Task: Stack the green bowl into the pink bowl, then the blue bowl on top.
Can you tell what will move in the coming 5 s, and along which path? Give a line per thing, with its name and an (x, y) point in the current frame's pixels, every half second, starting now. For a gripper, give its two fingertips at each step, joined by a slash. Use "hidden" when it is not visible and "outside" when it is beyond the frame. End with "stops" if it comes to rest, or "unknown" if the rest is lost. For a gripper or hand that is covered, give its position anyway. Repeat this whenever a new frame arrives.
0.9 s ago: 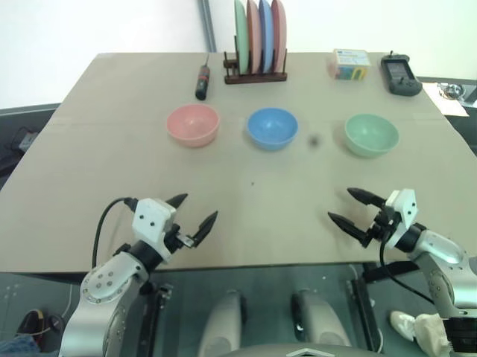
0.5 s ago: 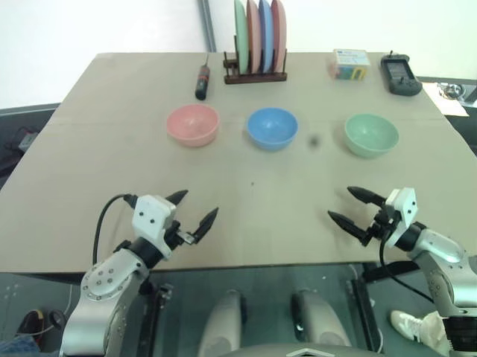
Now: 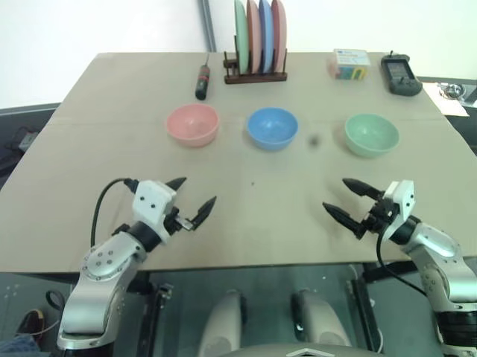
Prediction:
pink bowl: (193, 125) (198, 123) (198, 123) (216, 131) (241, 144) (266, 171) (275, 181) stops
green bowl: (371, 135) (377, 137) (377, 137) (377, 137) (377, 137) (377, 137) (377, 137) (376, 136) (361, 131) (326, 117) (291, 144)
left gripper: (186, 177)/(217, 196) (187, 135)/(215, 145) (209, 135)/(233, 147) (229, 145)/(240, 151) (253, 160)/(258, 168) (278, 173)/(281, 196) (254, 149)/(269, 176) (220, 159)/(243, 184) (209, 179)/(232, 206) (204, 180)/(227, 209) (196, 176)/(221, 203)
right gripper: (342, 179)/(322, 202) (320, 175)/(306, 202) (325, 174)/(308, 201) (327, 171)/(309, 199) (327, 171)/(308, 199) (326, 173)/(307, 200) (346, 154)/(324, 179) (358, 131)/(337, 155) (348, 126)/(331, 146) (325, 131)/(314, 144) (300, 145)/(290, 163)

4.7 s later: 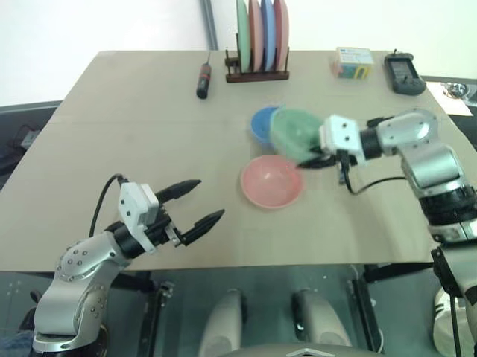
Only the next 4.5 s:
pink bowl: (271, 181) (271, 181) (271, 181) (268, 175) (258, 164) (254, 166) (247, 169) (259, 183) (254, 182) (251, 182)
green bowl: (297, 135) (287, 151) (277, 167) (269, 171) (259, 158) (255, 160) (247, 164) (259, 179) (254, 177) (251, 178)
blue bowl: (275, 128) (274, 128) (273, 127) (273, 127) (274, 125) (260, 102) (243, 83) (251, 131) (254, 172) (252, 173)
left gripper: (201, 180)/(225, 210) (192, 173)/(218, 199) (182, 165)/(211, 189) (169, 162)/(201, 183) (162, 167)/(195, 186) (166, 163)/(200, 184) (172, 159)/(205, 182) (175, 159)/(206, 182) (171, 164)/(202, 185) (156, 176)/(188, 196)
right gripper: (308, 150)/(295, 166) (295, 141)/(287, 162) (282, 131)/(279, 158) (271, 129)/(270, 154) (265, 141)/(262, 149) (257, 128)/(255, 134) (247, 112)/(245, 121) (256, 144)/(258, 161) (270, 130)/(277, 173) (343, 147)/(337, 179)

